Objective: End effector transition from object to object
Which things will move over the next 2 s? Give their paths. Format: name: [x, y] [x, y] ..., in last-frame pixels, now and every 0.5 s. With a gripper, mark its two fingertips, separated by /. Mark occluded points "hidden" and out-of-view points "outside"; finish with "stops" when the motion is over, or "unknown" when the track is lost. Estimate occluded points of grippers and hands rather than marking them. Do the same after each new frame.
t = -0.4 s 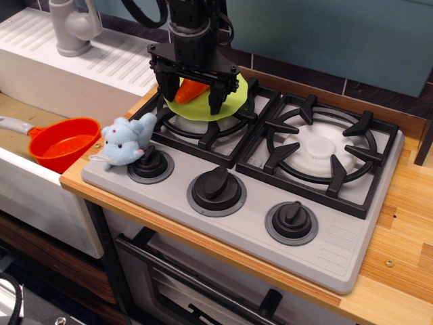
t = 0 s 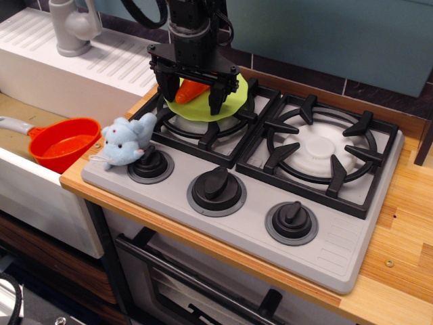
orange toy carrot: [196, 85] [190, 81] [186, 79] stops
black robot gripper: [170, 101]/[214, 114] [163, 94]/[208, 109] [142, 97]/[188, 114] [108, 116]/[154, 135] [106, 131]/[150, 147]

